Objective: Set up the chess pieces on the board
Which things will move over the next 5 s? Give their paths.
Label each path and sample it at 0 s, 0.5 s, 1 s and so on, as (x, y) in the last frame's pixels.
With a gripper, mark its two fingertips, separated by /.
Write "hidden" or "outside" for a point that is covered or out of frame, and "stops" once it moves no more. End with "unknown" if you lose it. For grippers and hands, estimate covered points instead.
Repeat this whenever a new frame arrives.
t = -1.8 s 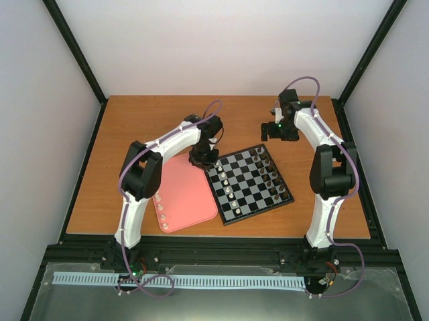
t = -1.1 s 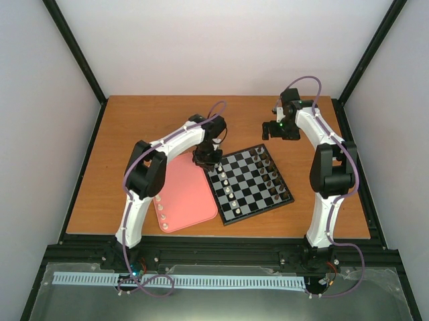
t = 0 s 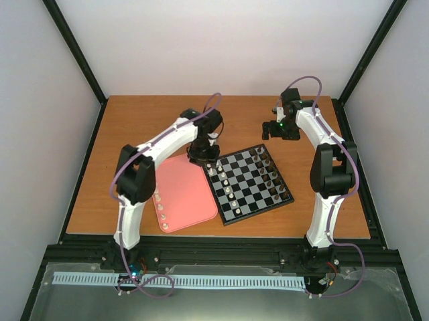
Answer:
white chess piece: hidden (155, 183) (155, 183) (155, 183) (155, 180) (192, 173) (208, 172) (211, 173) (213, 176) stops
robot's left gripper: (202, 166)/(215, 168) (147, 182)/(161, 178) (150, 184)/(160, 180) (154, 185)/(159, 183) (156, 182)/(157, 182) (193, 173)/(195, 173) (210, 174)/(211, 174) (214, 175)/(215, 176) (214, 178)/(215, 178) stops

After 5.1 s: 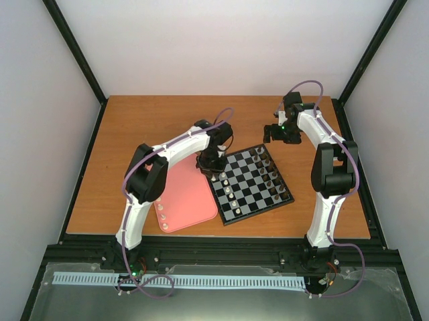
tall white chess piece: hidden (156, 190) (156, 190) (156, 190) (156, 190) (158, 189) (163, 180) (199, 183) (213, 182) stops
robot's left gripper: (213, 178)/(218, 179) (208, 179)/(216, 180) (160, 175)/(176, 174) (147, 188)/(160, 184) (153, 188)/(162, 186) (157, 190)/(159, 189) (161, 179)/(163, 178) (201, 186)/(203, 186) (214, 181)/(216, 182) stops

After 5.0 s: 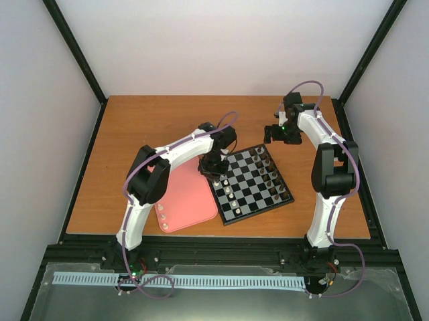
tall white chess piece: hidden hidden hidden hidden (158, 197) (158, 197) (158, 197) (159, 195) (172, 186) (199, 183) (214, 188)
robot's left gripper: (215, 182)/(217, 182) (216, 182)/(218, 183) (214, 182)/(219, 183) (211, 180)/(220, 182) (181, 173)/(198, 174) (149, 187)/(166, 184) (151, 201)/(163, 199) (160, 198)/(161, 197) (164, 183)/(166, 183) (203, 185)/(205, 186) (214, 191)/(216, 191)

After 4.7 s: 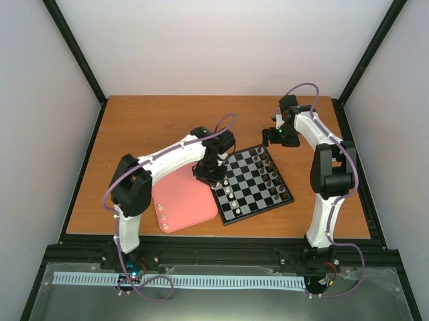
white chess piece: (160, 207) (160, 207) (160, 207) (160, 207) (160, 207) (160, 207) (160, 207) (160, 207) (161, 206) (164, 202) (180, 197)
robot's left gripper: (213, 186)/(214, 187) (215, 194)/(217, 195) (219, 192)/(221, 192) (219, 193)/(220, 194) (219, 192)/(222, 193) (217, 191)/(222, 193) (195, 184)/(212, 189) (149, 196)/(166, 192) (156, 206)/(167, 203) (163, 206)/(164, 205) (186, 186)/(188, 186)

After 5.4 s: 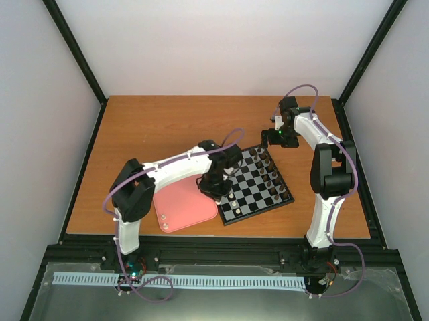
white chess piece: (163, 217) (163, 217) (163, 217) (163, 217) (163, 217) (163, 217) (163, 217) (163, 217) (163, 217) (169, 215) (176, 206)
robot's left gripper: (217, 200)/(219, 201) (222, 200)/(224, 200) (222, 199)/(224, 200) (222, 199)/(224, 199) (221, 198)/(223, 199) (219, 197)/(225, 199) (208, 182)/(226, 189) (155, 206)/(173, 203) (162, 217)/(174, 214) (167, 217)/(170, 217) (169, 212)/(171, 212)
robot's right gripper: (262, 147)/(284, 147) (262, 143)/(284, 143) (263, 129)/(286, 129) (264, 129)/(287, 129) (264, 130)/(286, 130) (263, 131)/(286, 132) (262, 131)/(285, 132) stops

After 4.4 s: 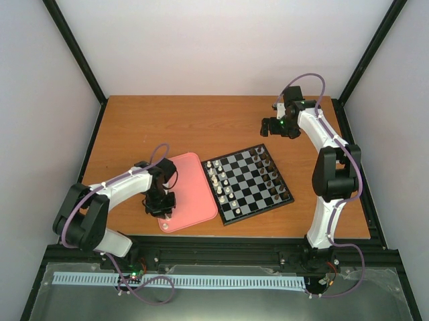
white chess piece: (168, 217) (175, 207) (185, 200) (201, 202) (217, 203) (225, 204) stops
robot's left gripper: (166, 218)/(170, 216) (168, 215)/(170, 214) (191, 198)/(193, 198) (219, 200)/(220, 201) (224, 204)/(225, 205) (226, 203)/(227, 204) (224, 206)/(225, 206) (224, 205)/(226, 206) (224, 205)/(228, 208) (219, 202)/(228, 208) (167, 198)/(192, 203)

